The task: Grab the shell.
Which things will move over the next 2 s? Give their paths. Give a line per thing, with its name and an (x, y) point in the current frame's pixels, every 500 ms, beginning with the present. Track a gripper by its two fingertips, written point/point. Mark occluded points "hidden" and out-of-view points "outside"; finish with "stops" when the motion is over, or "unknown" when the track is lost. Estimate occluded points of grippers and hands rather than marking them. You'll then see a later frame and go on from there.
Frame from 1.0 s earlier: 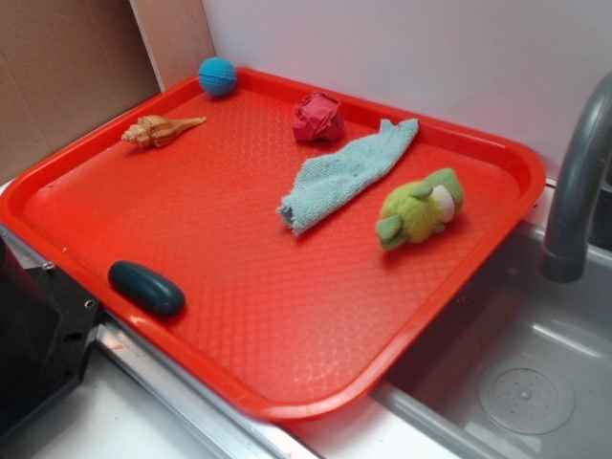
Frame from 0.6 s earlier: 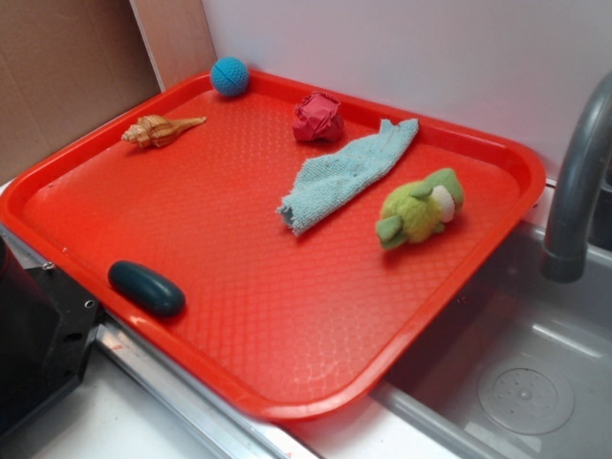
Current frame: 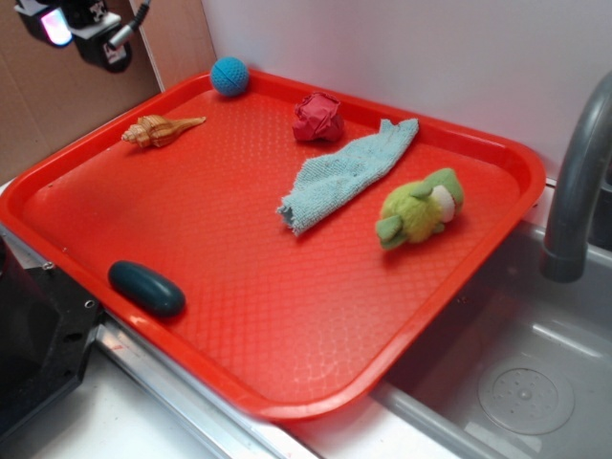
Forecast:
robot's right gripper: (66, 41)/(113, 60) (72, 39)/(118, 58) (126, 117)/(164, 136) (143, 131)/(177, 153) (155, 127)/(186, 146)

